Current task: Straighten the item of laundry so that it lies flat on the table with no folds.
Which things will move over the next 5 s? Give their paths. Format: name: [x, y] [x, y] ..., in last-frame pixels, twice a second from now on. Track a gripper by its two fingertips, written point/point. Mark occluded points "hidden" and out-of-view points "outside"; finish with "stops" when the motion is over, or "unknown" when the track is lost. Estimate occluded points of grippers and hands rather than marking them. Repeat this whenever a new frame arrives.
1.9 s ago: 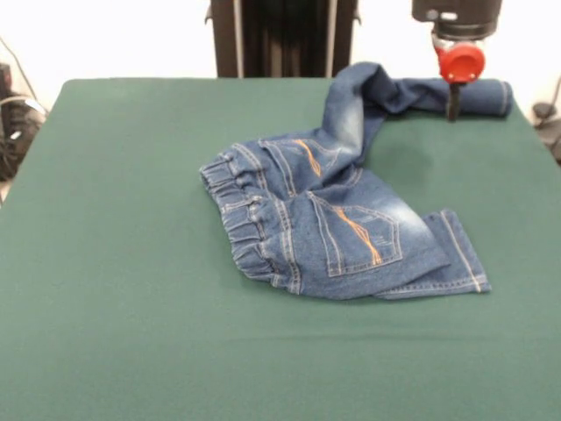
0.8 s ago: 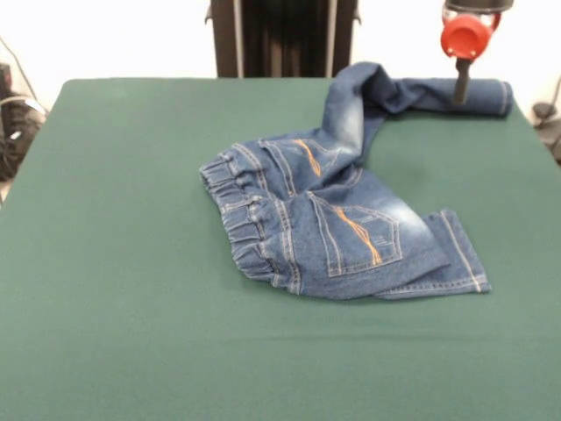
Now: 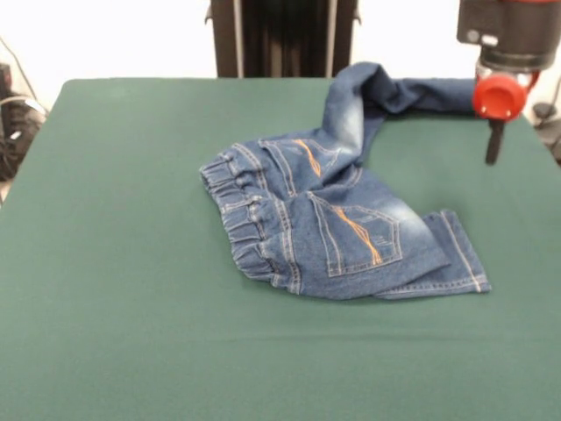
blue denim jeans: [351, 198] [351, 198] [351, 198] [351, 198] [351, 198] [349, 200] [339, 205] [326, 209] [325, 209] [321, 209] [313, 209]
gripper: [496, 158]/[496, 158] [475, 186]/[475, 186] [448, 186]/[448, 186] [428, 197]/[428, 197] [421, 226]/[421, 226] [368, 249]/[368, 249] [302, 248]/[302, 248] [265, 242]/[265, 242] [266, 245]/[266, 245] [256, 241]/[256, 241] [239, 253]/[239, 253]

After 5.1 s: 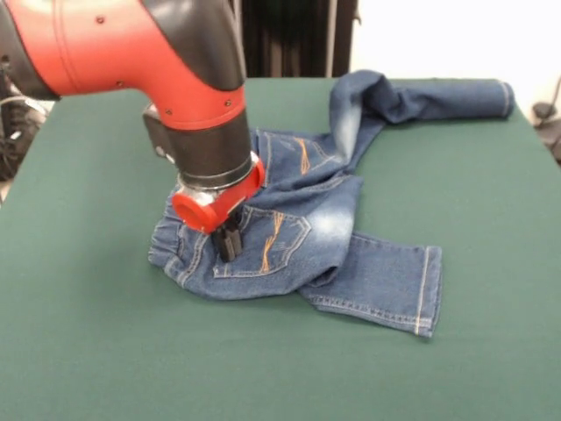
blue denim jeans: [311, 210] [310, 210] [310, 210] [308, 213] [296, 218] [277, 223] stops
gripper: [238, 253]/[238, 253] [237, 253]/[237, 253] [236, 254]/[236, 254] [232, 260]/[232, 260] [212, 270]/[212, 270] [128, 259]/[128, 259] outside outside [108, 185]/[108, 185] [135, 167]/[135, 167] [135, 157]/[135, 157]

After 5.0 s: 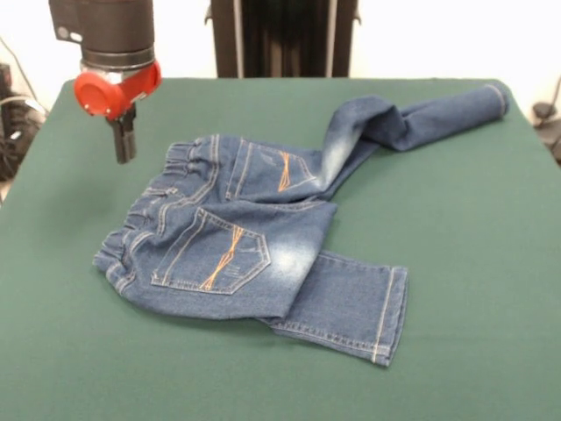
blue denim jeans: [273, 224] [273, 224] [273, 224] [273, 224] [273, 224] [273, 224] [273, 224] [273, 225] [272, 224] [264, 224] [248, 222]
gripper: [135, 157]/[135, 157] [172, 141]/[172, 141] [209, 124]/[209, 124] [252, 110]/[252, 110] [293, 111]/[293, 111] [313, 134]/[313, 134] [311, 169]/[311, 169] [305, 184]/[305, 184] [302, 184]/[302, 184] [272, 178]/[272, 178] [195, 158]/[195, 158]

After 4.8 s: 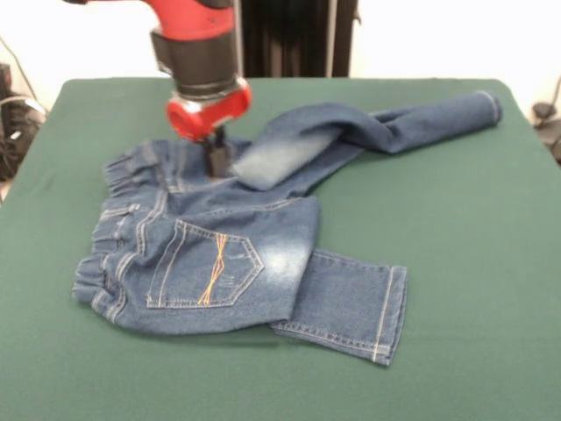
gripper: [225, 170]/[225, 170] [164, 145]/[164, 145] [149, 154]/[149, 154] [167, 152]/[167, 152] [234, 156]/[234, 156] [284, 170]/[284, 170] [290, 198]/[290, 198] [282, 208]/[282, 208] [287, 208]/[287, 208] [251, 232]/[251, 232] [226, 245]/[226, 245]

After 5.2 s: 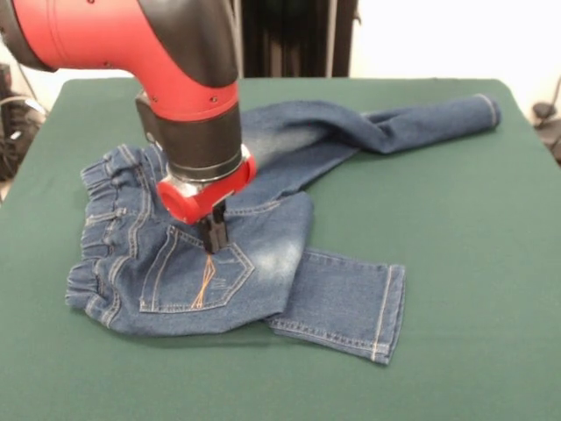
blue denim jeans: [241, 219] [230, 218] [209, 212] [198, 207] [194, 200] stops
gripper: [224, 245]/[224, 245] [173, 241]/[173, 241] [121, 221]/[121, 221] [98, 211]/[98, 211] [82, 191]/[82, 191] [83, 162]/[83, 162] [95, 137]/[95, 137] [122, 125]/[122, 125] [162, 122]/[162, 122] [183, 118]/[183, 118] [202, 111]/[202, 111]

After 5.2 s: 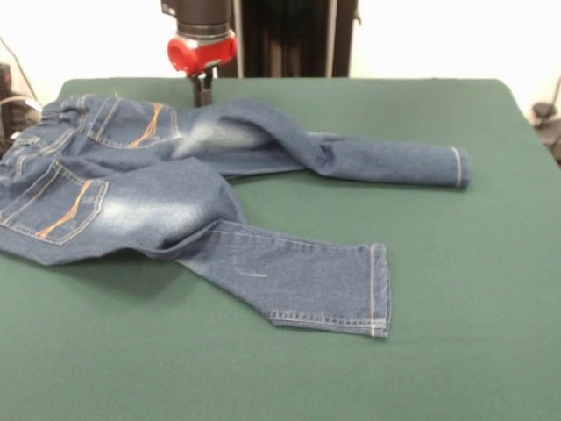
gripper: [210, 110]/[210, 110] [220, 108]/[220, 108] [239, 95]/[239, 95] [265, 61]/[265, 61] [269, 51]/[269, 51] [287, 60]/[287, 60] [310, 70]/[310, 70] [321, 74]/[321, 74] [326, 77]/[326, 77] [330, 94]/[330, 94] [336, 112]/[336, 112]

